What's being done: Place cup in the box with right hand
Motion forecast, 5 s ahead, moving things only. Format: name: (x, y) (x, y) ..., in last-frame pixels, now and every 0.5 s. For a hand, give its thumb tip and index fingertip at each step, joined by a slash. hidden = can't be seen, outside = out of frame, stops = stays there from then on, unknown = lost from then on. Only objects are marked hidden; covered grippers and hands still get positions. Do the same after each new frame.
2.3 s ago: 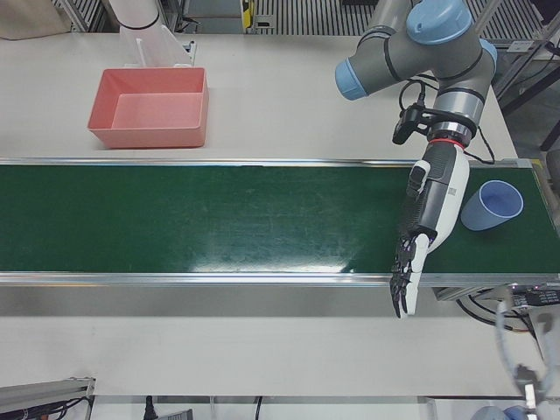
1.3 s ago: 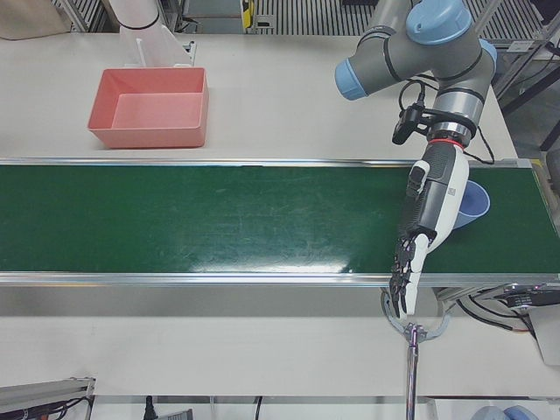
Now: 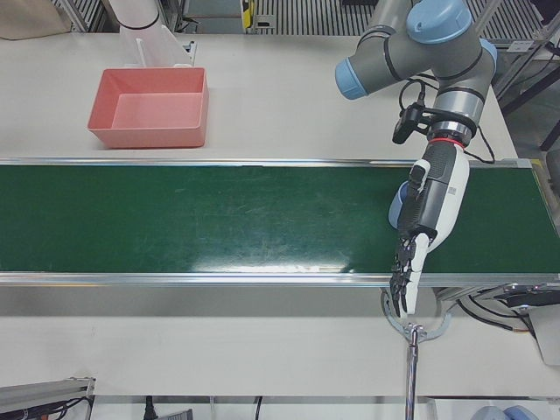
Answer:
blue plastic cup: (412, 205) (396, 204) (379, 204) (362, 204) (344, 204) (325, 204) (306, 203) (287, 203) (268, 203) (250, 203) (230, 203)

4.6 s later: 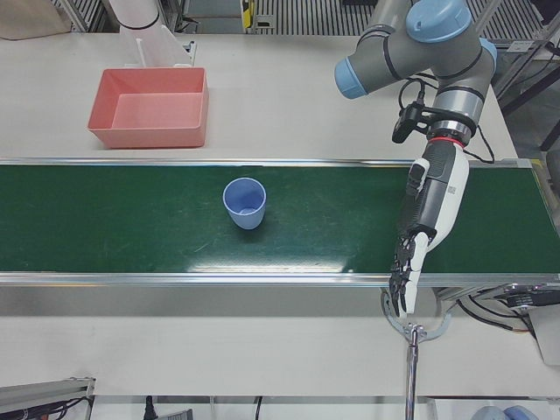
blue plastic cup: (245, 203) (225, 203) (206, 203) (187, 203) (168, 203) (149, 202) (131, 202) (113, 202) (95, 202) (76, 202) (56, 202)

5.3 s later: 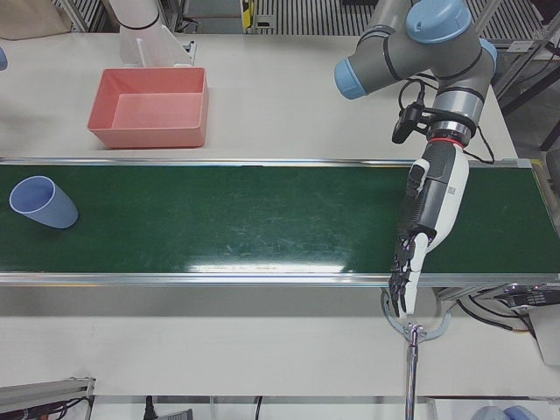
blue plastic cup: (43, 202) (28, 202) (13, 203) (2, 205) (0, 208) hidden hidden hidden hidden hidden hidden

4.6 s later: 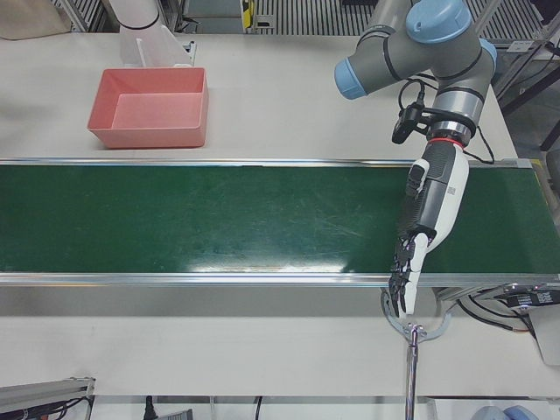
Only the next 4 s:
blue plastic cup: hidden hidden (5, 43) (38, 53) (70, 63) (105, 74) (146, 90) (162, 95) (160, 92)
left robot hand: outside outside (21, 31)/(21, 59) (45, 31)/(57, 70) (70, 31)/(92, 80) (79, 27)/(110, 84) (41, 8)/(73, 67) outside outside

